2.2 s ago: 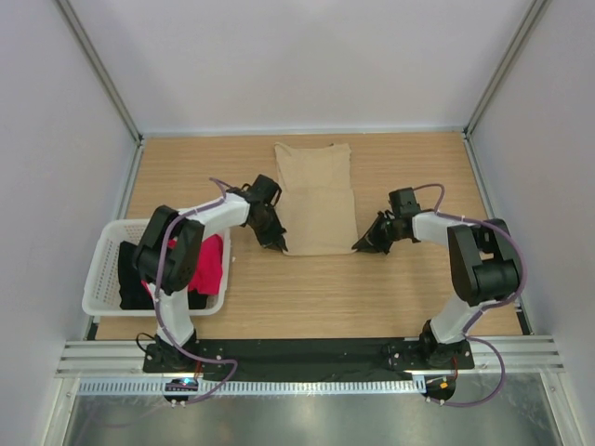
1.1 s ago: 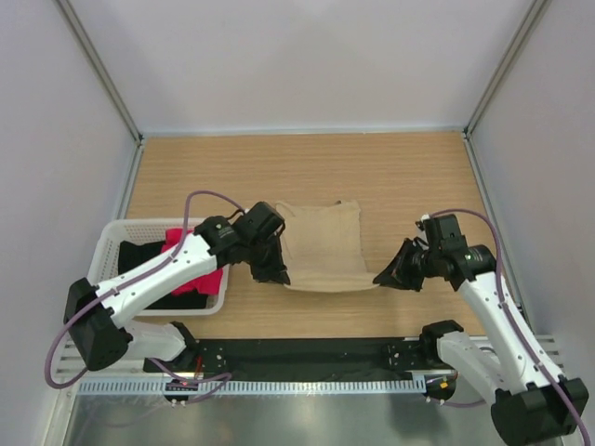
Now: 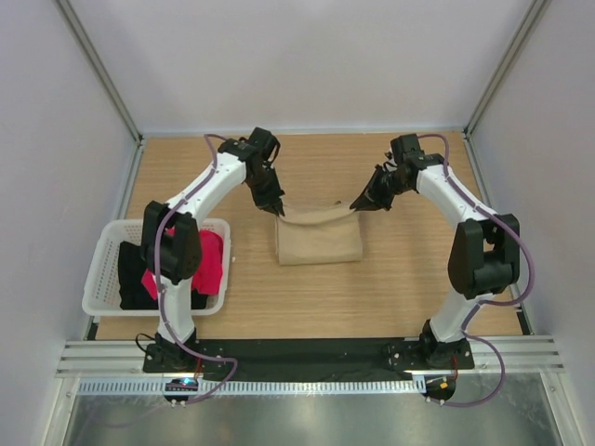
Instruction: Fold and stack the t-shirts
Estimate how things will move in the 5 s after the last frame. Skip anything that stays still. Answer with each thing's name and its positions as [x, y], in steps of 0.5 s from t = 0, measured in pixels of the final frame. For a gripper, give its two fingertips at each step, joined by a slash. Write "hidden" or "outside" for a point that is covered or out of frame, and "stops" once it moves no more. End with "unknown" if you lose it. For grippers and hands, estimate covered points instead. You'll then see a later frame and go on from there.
robot's left gripper: [282, 214]/[282, 214] [286, 212]/[287, 212] [281, 206]/[286, 204] [268, 196]/[280, 191] [300, 208]/[301, 208] [293, 199]/[294, 198] [289, 192]/[291, 191] [290, 210]/[291, 209] [286, 209]/[290, 207] [291, 246]/[293, 245] [289, 253]/[292, 251]
robot's right gripper: [353, 208]/[353, 208] [352, 204]/[352, 204] [350, 198]/[352, 200] [355, 185]/[368, 192] [335, 202]/[335, 202] [338, 193]/[338, 193] [341, 171]/[342, 172] [332, 201]/[333, 202] [327, 194]/[328, 195] [332, 241]/[332, 241] [325, 240]/[325, 241]

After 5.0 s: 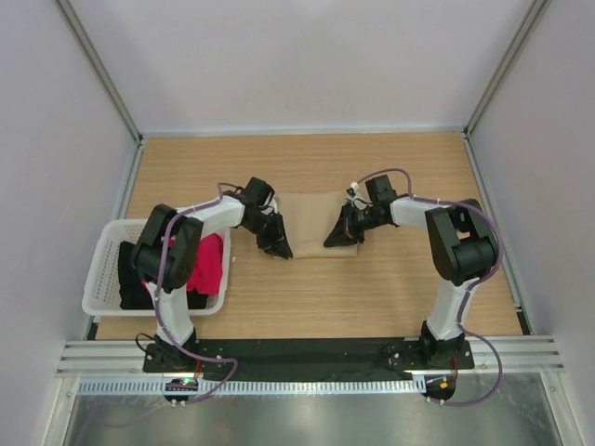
beige t-shirt: [315, 225] [318, 226] [319, 226] [318, 226] [321, 224] [344, 211] [398, 177] [419, 164] [427, 161] [432, 159] [432, 159]
robot's left gripper: [288, 256]/[291, 255] [278, 267]/[281, 266] [268, 249]/[273, 248] [262, 249]/[267, 248] [259, 252]/[264, 251] [257, 258]/[262, 257] [253, 262]/[258, 261] stops
robot's right gripper: [326, 244]/[326, 244] [345, 228]/[352, 234] [344, 193]/[362, 201] [336, 203]/[353, 208] [341, 209]/[341, 209] [374, 186]/[374, 186] [428, 158]/[428, 158] [445, 146]/[445, 146] [453, 145]/[453, 145] [452, 145]/[455, 144] [448, 137]/[474, 133]

